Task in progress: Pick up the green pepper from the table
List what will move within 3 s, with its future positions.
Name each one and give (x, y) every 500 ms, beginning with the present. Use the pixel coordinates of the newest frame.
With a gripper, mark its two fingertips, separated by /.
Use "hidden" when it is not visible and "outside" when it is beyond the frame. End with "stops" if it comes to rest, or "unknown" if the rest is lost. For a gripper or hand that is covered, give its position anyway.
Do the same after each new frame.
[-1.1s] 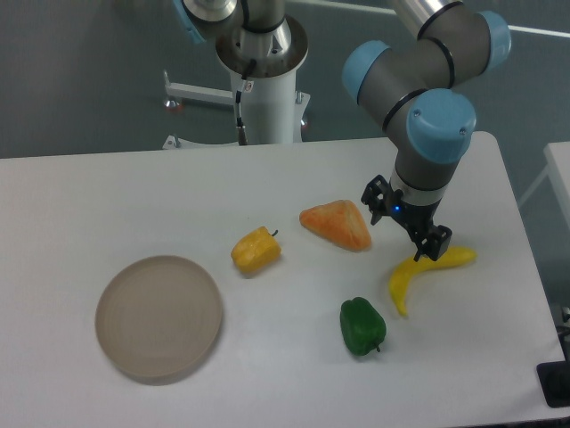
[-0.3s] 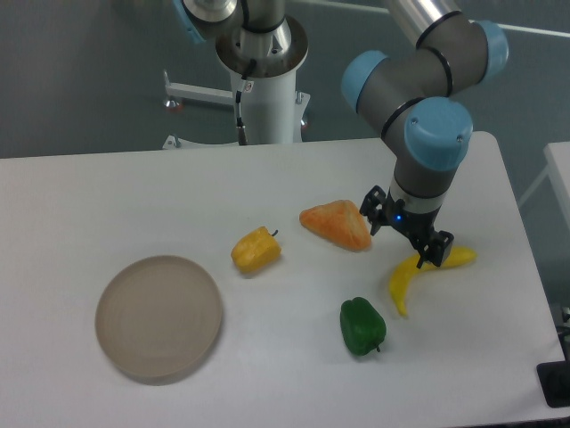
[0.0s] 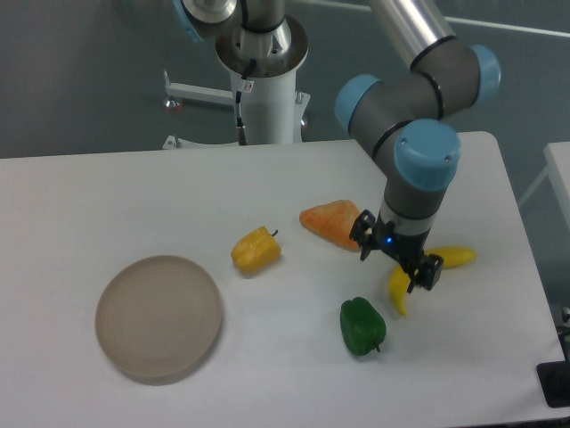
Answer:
green bell pepper: (362, 326) (362, 326) (362, 326) (364, 326) (369, 326) (385, 292) (400, 253)
gripper: (410, 283)/(366, 254) (396, 311)/(351, 286) (387, 305)/(340, 304) (378, 310)/(332, 312) (365, 317)/(358, 317) (390, 278)/(382, 276) (416, 234)/(409, 229)

